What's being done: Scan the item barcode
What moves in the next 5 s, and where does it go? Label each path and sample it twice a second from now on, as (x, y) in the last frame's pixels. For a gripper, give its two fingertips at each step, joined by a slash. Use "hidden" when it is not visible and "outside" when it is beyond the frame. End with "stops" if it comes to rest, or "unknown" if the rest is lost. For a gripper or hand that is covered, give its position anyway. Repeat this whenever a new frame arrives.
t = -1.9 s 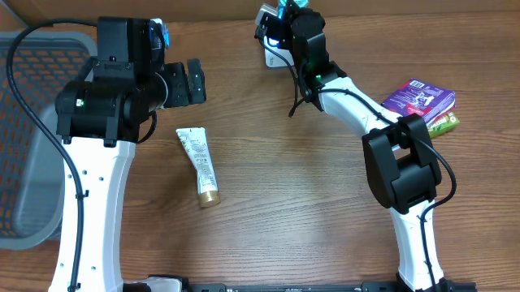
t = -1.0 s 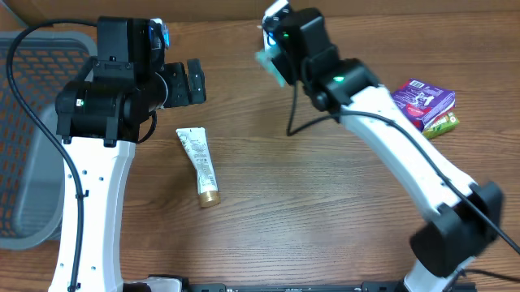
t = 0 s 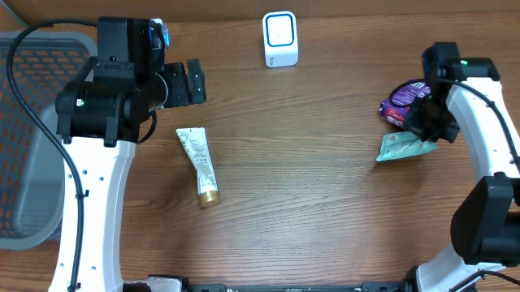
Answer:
teal packet: (405, 146) (399, 157) stops
white tube with gold cap: (200, 165) (200, 165) (200, 165) (200, 165) (217, 154) (239, 140) (261, 126) (266, 127) (266, 129) (266, 129) (261, 130)
robot's left gripper: (150, 85)/(199, 77) (150, 84)/(199, 77) (151, 84)/(199, 76) (130, 75)/(185, 70) (114, 80)/(172, 75) stops
robot's right gripper: (423, 136)/(423, 136) (413, 113)/(441, 127) (303, 94)/(331, 98) (232, 133)/(259, 128) (194, 182)/(216, 170) (204, 181)/(212, 178) (268, 142)/(274, 138) (266, 149)/(282, 141) (280, 109)/(280, 109) (273, 131)/(273, 131) (271, 133)/(271, 133)

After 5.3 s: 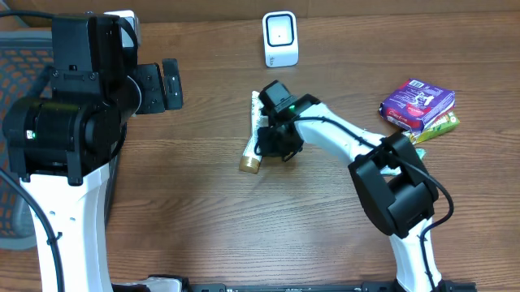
white tube with gold cap: (258, 131) (258, 131) (257, 131) (257, 131) (255, 132) (253, 133) (252, 134) (252, 134) (262, 140) (267, 156) (266, 165)
robot's right gripper: (268, 153)/(268, 153) (275, 131)/(275, 131) (255, 122)/(255, 122) (257, 122)/(257, 122) (246, 127)/(246, 127) (277, 134)/(277, 134) (266, 110)/(271, 109) (221, 113)/(232, 108) (244, 121)/(257, 115) (287, 156)/(307, 150) (276, 162)/(293, 151)

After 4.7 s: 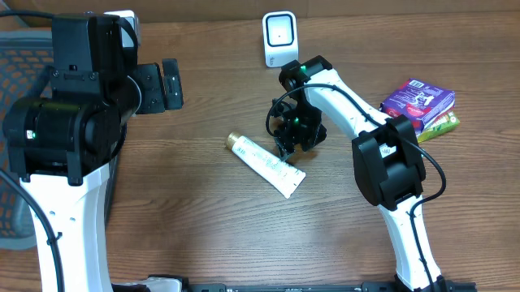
white tube with gold cap: (266, 165) (266, 165) (265, 166) (261, 158) (266, 103) (304, 57) (312, 50) (305, 23) (304, 15) (302, 19) (300, 26)
robot's right gripper: (284, 160)/(304, 152) (269, 161)/(284, 150) (272, 173)/(279, 170) (270, 167)/(270, 167) (276, 116)/(276, 116) (313, 72)/(313, 72) (317, 73)/(317, 73) (310, 29)/(310, 29) (309, 19)/(309, 19) (317, 34)/(317, 34) (315, 36)/(315, 36)

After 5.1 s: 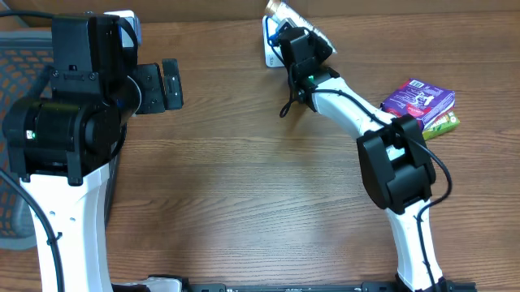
white tube with gold cap: (300, 28) (313, 20) (435, 116) (434, 131) (433, 147) (432, 156) stops
robot's right gripper: (313, 41)/(313, 41) (326, 57)/(326, 57) (438, 113)/(438, 113) (429, 134)/(432, 146) (423, 106)/(443, 139) (424, 129)/(457, 164) (420, 125)/(462, 143) (399, 153)/(442, 156) (391, 161)/(432, 161) stops

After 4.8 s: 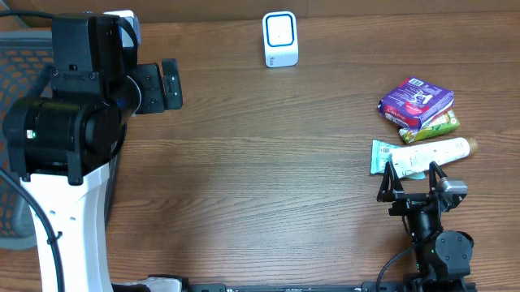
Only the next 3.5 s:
robot's left gripper: (114, 81)/(172, 75) (114, 81)/(172, 75) (116, 86)/(174, 82) (137, 153)/(183, 149) (144, 172)/(186, 166) stops

